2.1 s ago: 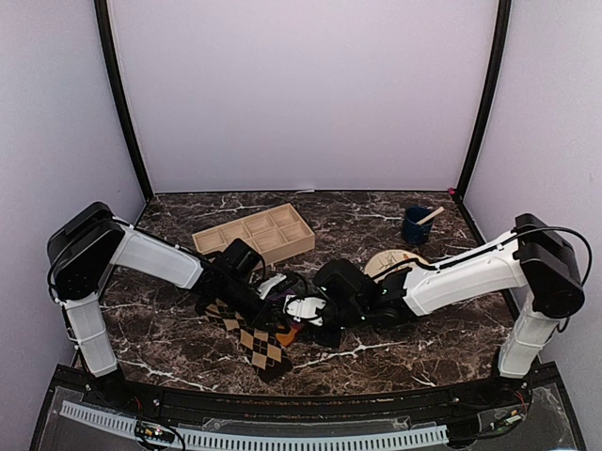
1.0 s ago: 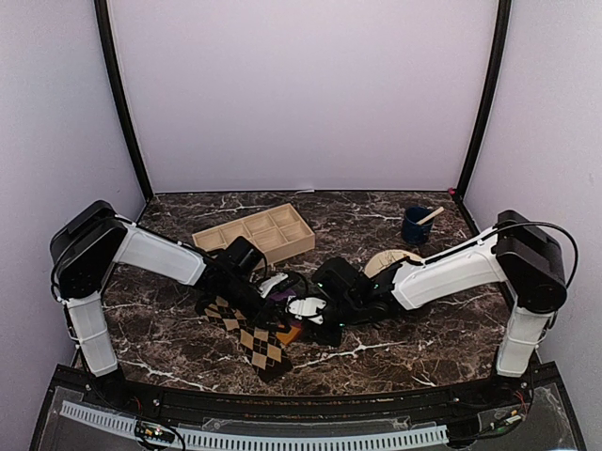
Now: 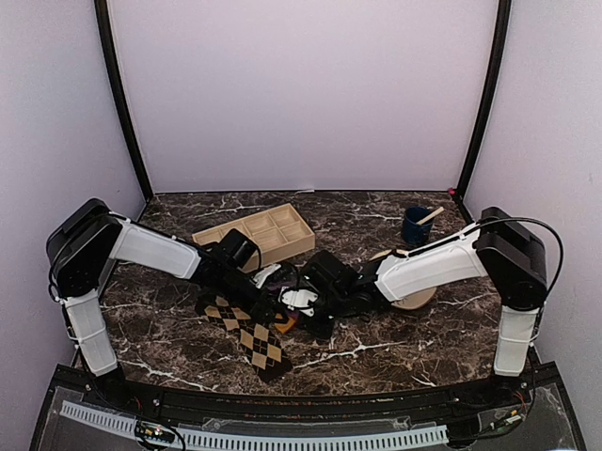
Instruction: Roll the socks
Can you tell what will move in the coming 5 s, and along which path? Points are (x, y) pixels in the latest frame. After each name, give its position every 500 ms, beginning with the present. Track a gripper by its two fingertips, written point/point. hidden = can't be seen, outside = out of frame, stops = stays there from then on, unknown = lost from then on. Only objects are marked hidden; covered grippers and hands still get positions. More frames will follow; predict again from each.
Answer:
robot's left gripper: (280, 318)/(287, 321) (267, 306)/(277, 310) (255, 294)/(265, 300) (254, 307)/(264, 317) (273, 326)/(281, 341) (287, 321)/(294, 339) (286, 326)/(291, 342) (287, 329)/(292, 342) (289, 334)/(290, 336) (288, 328)/(294, 341) (288, 326)/(294, 338)

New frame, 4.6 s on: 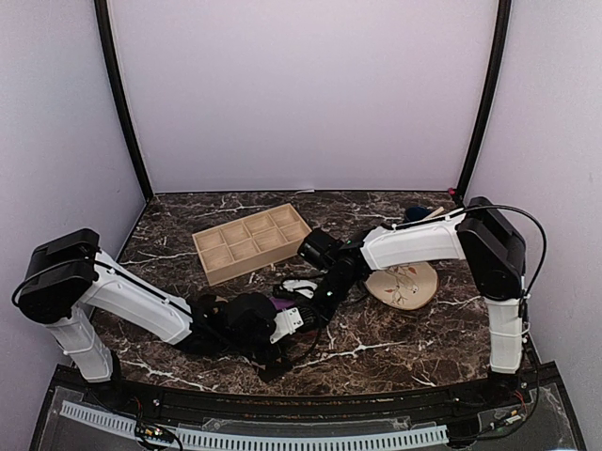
purple, red and orange striped sock: (289, 315) (290, 313) (291, 312) (290, 313) (288, 312) (285, 313) (281, 315) (277, 316) (273, 317) (270, 318) (267, 317)
robot's left gripper: (287, 328)/(293, 341) (291, 329)/(294, 335) (293, 333)/(294, 334) (283, 326)/(283, 326) (282, 328)/(283, 329) (279, 330)/(280, 330) (272, 325)/(273, 326) (270, 328)/(271, 328) (265, 330)/(266, 330) stops
robot's right gripper: (301, 331)/(301, 331) (303, 329)/(303, 329) (302, 329)/(304, 327) (303, 328)/(309, 321) (306, 324)/(313, 317) (316, 318)/(323, 310) (304, 323)/(309, 310) (291, 325)/(296, 310) (288, 329)/(292, 314) (280, 332)/(284, 317) (280, 337)/(283, 323)

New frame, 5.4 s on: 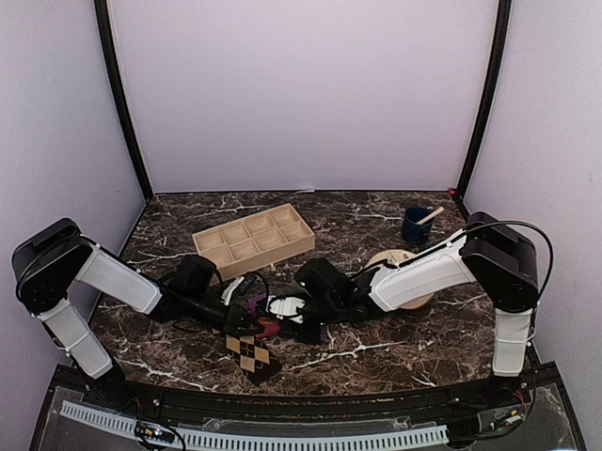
purple, red and orange striped sock: (266, 317) (265, 317) (283, 323) (295, 333) (299, 334) (299, 334) (299, 335) (299, 335) (300, 336) stops
robot's left gripper: (261, 329)/(262, 329) (259, 326)/(263, 327) (255, 307)/(261, 309) (259, 316)/(265, 319) (270, 324)/(276, 330) (276, 329)/(282, 340) (281, 342)/(286, 359) (285, 339)/(288, 357) (287, 342)/(288, 354) (293, 348)/(293, 350) (295, 347)/(295, 349)
robot's right gripper: (279, 335)/(280, 329) (279, 331)/(279, 330) (294, 335)/(295, 334) (314, 351)/(315, 350) (303, 346)/(304, 346) (303, 348)/(303, 348) (301, 350)/(302, 350) (302, 350)/(302, 350) (303, 351)/(303, 351) (304, 352)/(306, 352) (314, 348)/(320, 345)

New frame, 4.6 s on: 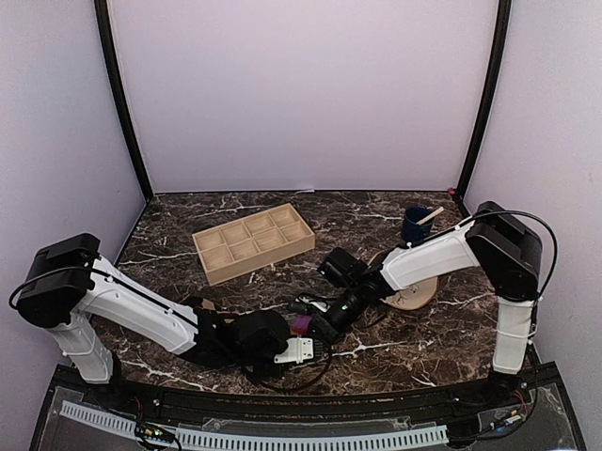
robot's left gripper: (294, 347)/(294, 349) (294, 348)/(294, 350) (294, 347)/(294, 348) (292, 353)/(292, 354) (290, 354)/(290, 355) (289, 356)/(290, 357) (289, 356)/(289, 357) (288, 353)/(288, 354) (280, 330)/(283, 337) (271, 305)/(278, 315) (262, 298)/(270, 308)
robot's right gripper: (304, 353)/(308, 352) (317, 346)/(324, 343) (327, 336)/(335, 332) (326, 348)/(334, 335) (320, 361)/(327, 342) (306, 368)/(310, 347) (307, 364)/(309, 347) (306, 355)/(307, 352) stops

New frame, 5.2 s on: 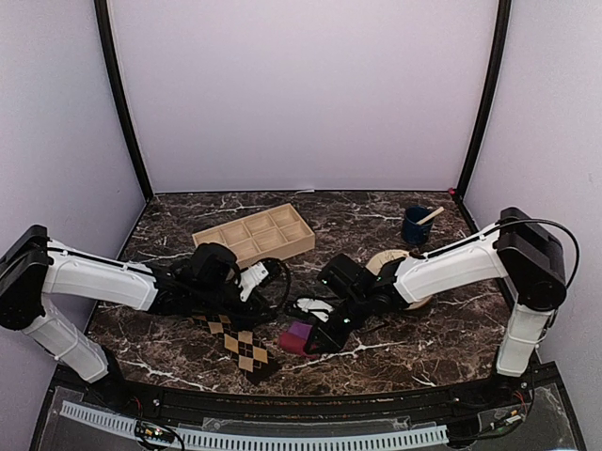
robot's left gripper: (269, 305)/(276, 317) (280, 323)/(285, 341) (288, 323)/(292, 346) (289, 334)/(290, 357) (291, 341)/(291, 355) (291, 347)/(291, 352) (295, 350)/(295, 355) stops
robot's right gripper: (307, 350)/(308, 349) (309, 351)/(310, 350) (310, 353)/(310, 352) (310, 354)/(310, 353) (310, 355)/(310, 354) (310, 355)/(310, 354) (312, 354)/(317, 350) (324, 350)/(330, 345) (335, 337)/(342, 330) (326, 356)/(333, 340) (313, 356)/(318, 339)

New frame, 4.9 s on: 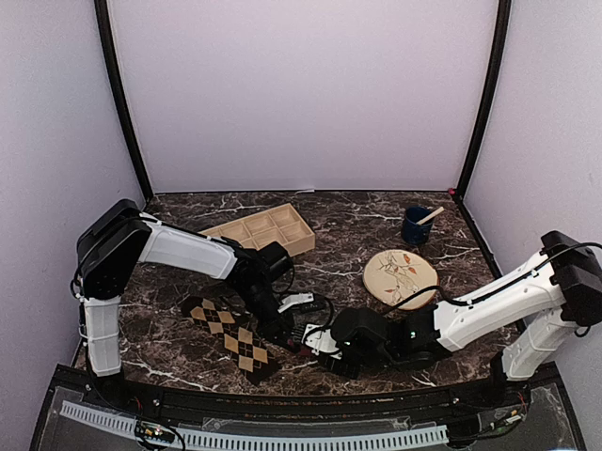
robot's left gripper: (295, 350)/(296, 353) (295, 350)/(295, 352) (295, 350)/(295, 353) (290, 345)/(291, 351) (279, 335)/(282, 344) (268, 313)/(274, 325) (265, 304)/(271, 319) (278, 320)/(283, 339) (289, 327)/(290, 347) (296, 336)/(296, 356) (303, 334)/(303, 354)
robot's right gripper: (315, 357)/(321, 340) (315, 359)/(319, 342) (314, 350)/(316, 345) stops

